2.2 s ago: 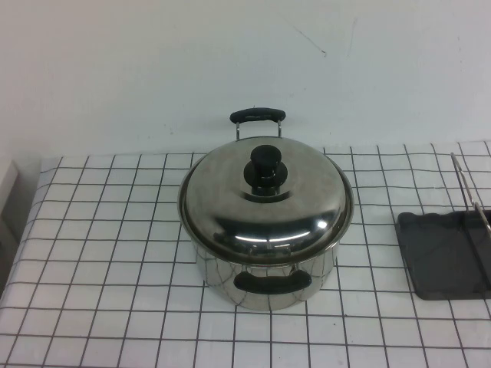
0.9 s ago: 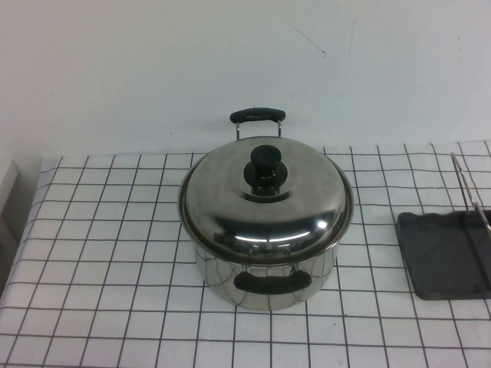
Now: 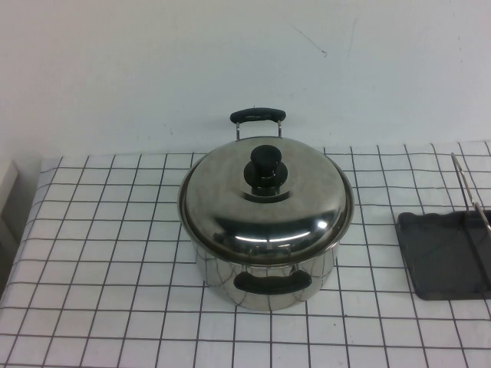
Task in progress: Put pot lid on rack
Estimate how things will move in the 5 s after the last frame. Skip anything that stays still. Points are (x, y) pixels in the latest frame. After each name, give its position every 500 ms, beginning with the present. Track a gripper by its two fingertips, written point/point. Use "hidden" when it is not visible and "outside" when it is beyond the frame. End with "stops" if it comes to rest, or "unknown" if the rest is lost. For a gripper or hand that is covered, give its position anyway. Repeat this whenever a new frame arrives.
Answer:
steel pot lid with black knob: (265, 198) (265, 198) (265, 198) (265, 198) (278, 190) (311, 169) (343, 149) (363, 144) (360, 139) (356, 129) (381, 127)
left gripper: outside (83, 244)/(94, 169) (241, 208)/(237, 153) (299, 187)/(301, 154) (309, 181)/(307, 152) (327, 148)/(327, 121) (344, 115)/(347, 90) (357, 103)/(361, 80) (352, 100)/(357, 77) (342, 93)/(347, 72) (350, 105)/(352, 85)
right gripper: outside outside outside outside outside outside outside outside (441, 117)/(458, 121) (424, 91)/(442, 101) (409, 87)/(424, 92)

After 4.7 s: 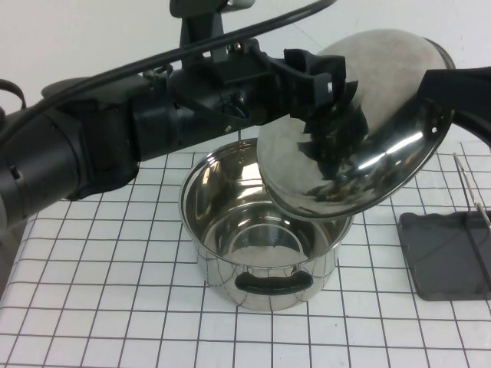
steel pot lid with black knob: (355, 124) (399, 129) (419, 120) (439, 111) hidden hidden hidden (486, 105) (483, 98) (485, 152) (485, 167)
left gripper: (338, 90)/(342, 70) (357, 115)/(359, 95) (311, 98)/(311, 85) (264, 82)/(262, 74) (242, 96)/(241, 90) (226, 119)/(226, 113) (220, 128)/(220, 122) (221, 129)/(221, 124) stops
right gripper: (420, 84)/(437, 96) (402, 88)/(416, 89) (432, 63)/(446, 61) (462, 37)/(476, 32) outside outside outside outside outside outside outside

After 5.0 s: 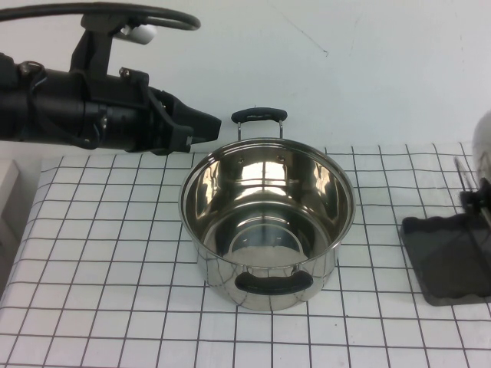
steel pot lid with black knob: (485, 167) (484, 172) (484, 176) stops
left gripper: (219, 132)/(219, 127) (161, 181)/(161, 143) (104, 229)/(103, 160) (49, 310)/(43, 205) (79, 365)/(66, 333) outside outside outside outside outside outside

